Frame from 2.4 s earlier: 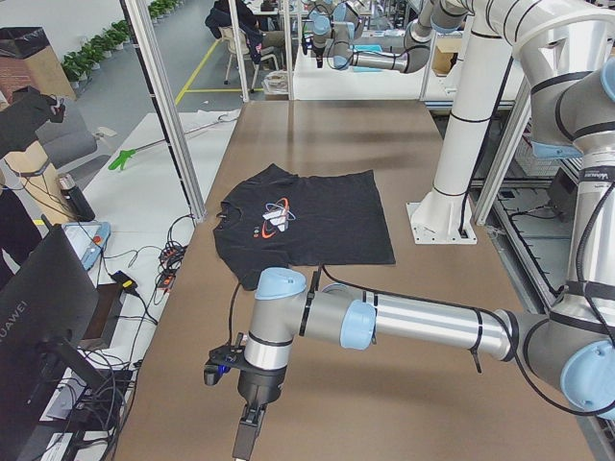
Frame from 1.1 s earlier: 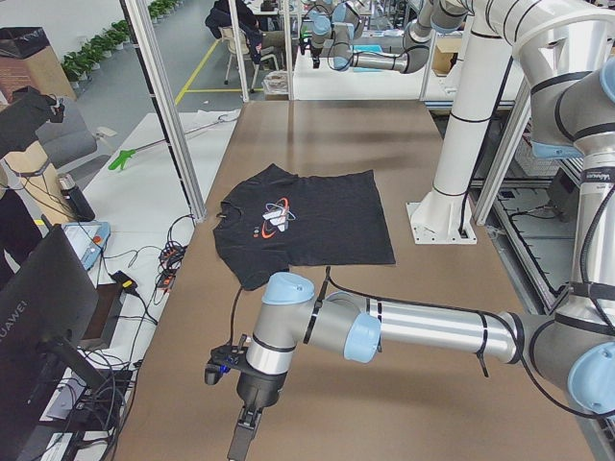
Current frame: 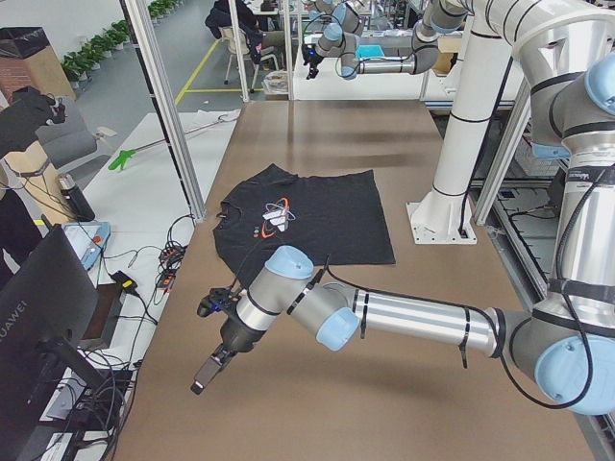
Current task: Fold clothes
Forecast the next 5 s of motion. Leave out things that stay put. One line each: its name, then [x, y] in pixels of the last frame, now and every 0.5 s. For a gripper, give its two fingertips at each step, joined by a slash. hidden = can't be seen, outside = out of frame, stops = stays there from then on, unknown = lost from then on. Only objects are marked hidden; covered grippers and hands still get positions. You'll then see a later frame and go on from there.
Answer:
left gripper: [194, 393]/[197, 388] [200, 341]/[199, 333] [214, 316]/[213, 309] [231, 299]/[230, 293] [239, 293]/[238, 287] [242, 292]/[240, 286] [242, 293]/[240, 288] [241, 294]/[240, 291] [241, 284]/[240, 282] [240, 273]/[240, 270] [248, 256]/[248, 253]
right gripper: [307, 80]/[311, 79] [293, 104]/[298, 102] [286, 123]/[291, 121] [281, 141]/[286, 139] [280, 148]/[285, 146] stops

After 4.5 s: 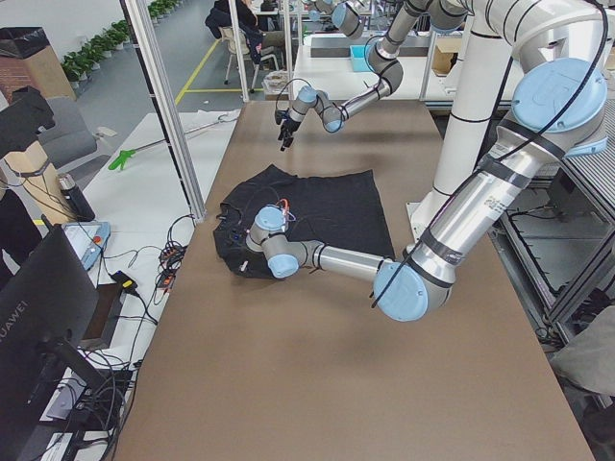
left gripper: [240, 272]/[240, 269] [249, 254]/[249, 251] [258, 236]/[257, 233] [259, 224]/[258, 219] [257, 219]/[256, 213] [257, 219]/[256, 213] [257, 219]/[256, 213] [256, 219]/[255, 214] [254, 220]/[253, 215] stops
right gripper: [282, 151]/[286, 148] [282, 151]/[286, 148] [282, 152]/[286, 149] [277, 154]/[281, 151] [273, 157]/[276, 155] [272, 160]/[275, 158] [271, 162]/[274, 162] [270, 164]/[272, 164] [267, 162]/[269, 162] [263, 160]/[265, 160] [262, 166]/[264, 166]

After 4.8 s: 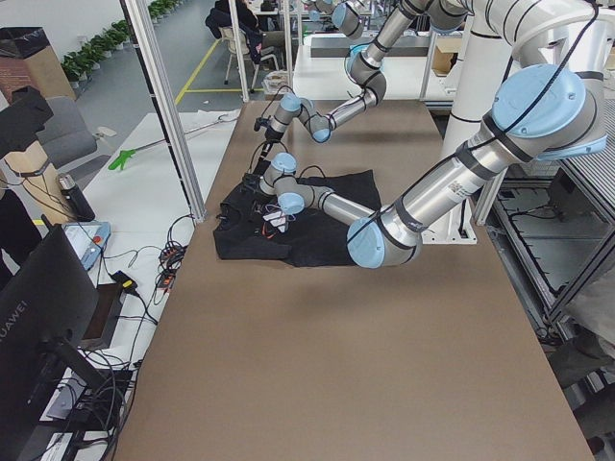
left gripper: [251, 222]/[250, 216] [252, 221]/[251, 215] [257, 220]/[255, 214] [263, 219]/[261, 213] [284, 220]/[282, 214] [305, 225]/[302, 219] [323, 233]/[319, 229] [342, 242]/[336, 238] [360, 250]/[354, 246] [379, 258]/[372, 254] [395, 265]/[388, 261]
right gripper: [261, 159]/[263, 159] [262, 175]/[264, 175] [271, 175]/[274, 175] [282, 171]/[286, 171] [298, 172]/[301, 171] [310, 174]/[313, 172] [318, 173]/[322, 172] [326, 172]/[331, 171] [333, 171]/[339, 169] [339, 169]/[346, 168] [345, 168]/[353, 166]

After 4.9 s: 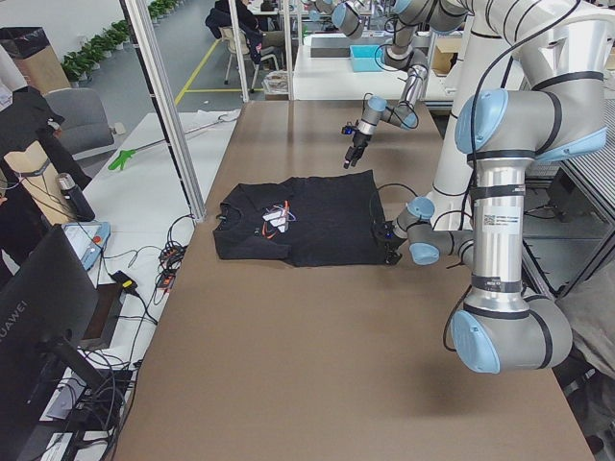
left gripper: [394, 265]/[387, 261] [397, 266]/[390, 262] [398, 265]/[392, 263] [396, 263]/[392, 262] [395, 262]/[392, 261] [395, 261]/[392, 261] [396, 260]/[393, 259] [396, 259]/[393, 258] [396, 258]/[393, 257] [390, 243]/[387, 242] [384, 227]/[381, 225]
right gripper: [345, 168]/[353, 166] [345, 168]/[353, 166] [345, 168]/[353, 166] [346, 169]/[353, 167] [350, 170]/[357, 168] [360, 171]/[364, 170] [367, 172]/[370, 171] [370, 172]/[373, 172] [370, 171]/[373, 171] [363, 167]/[366, 167] [354, 162]/[357, 162]

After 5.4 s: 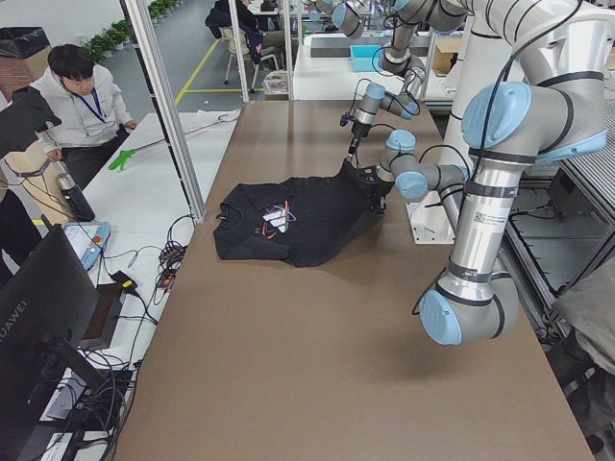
black printed T-shirt: [298, 215] [299, 212] [309, 213] [327, 218] [341, 222] [334, 220] [328, 218] [322, 219] [318, 224] [316, 228] [313, 229]
left gripper: [379, 214]/[376, 212] [377, 214]/[374, 212] [383, 213]/[381, 211] [397, 213]/[395, 211] [403, 214]/[401, 212] [368, 216]/[367, 214] [334, 218]/[333, 216] [304, 225]/[304, 222] [287, 244]/[288, 241] [278, 260]/[279, 255] [283, 249]/[284, 243]
right gripper: [348, 158]/[351, 158] [366, 150]/[369, 150] [381, 146]/[384, 146] [393, 145]/[396, 145] [399, 144]/[402, 144] [375, 147]/[377, 147] [350, 149]/[353, 149] [329, 152]/[332, 152] [319, 158]/[321, 158] [311, 167]/[313, 167] [307, 171]/[310, 170]

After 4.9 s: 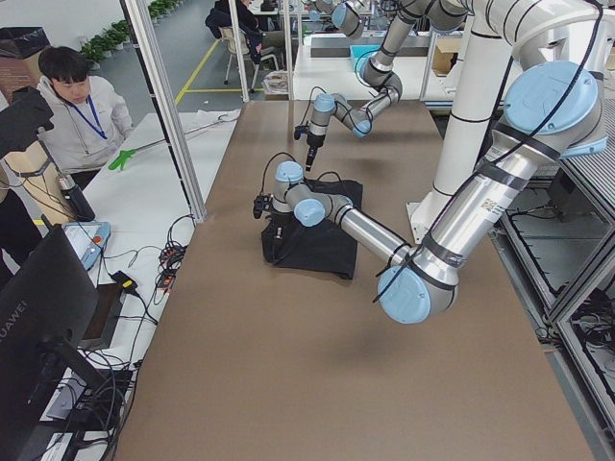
black printed T-shirt: [313, 229] [313, 229] [313, 229] [313, 229] [313, 229] [313, 229] [312, 229] [312, 230] [305, 230] [296, 229] [288, 228]
left gripper: [278, 246]/[279, 240] [306, 261]/[308, 255] [333, 276]/[335, 269] [335, 279]/[337, 273] [337, 282]/[339, 276] [343, 280]/[344, 277] [342, 279]/[343, 276] [341, 278]/[342, 275] [309, 276]/[310, 274] [270, 271]/[270, 267] [242, 263]/[240, 258]

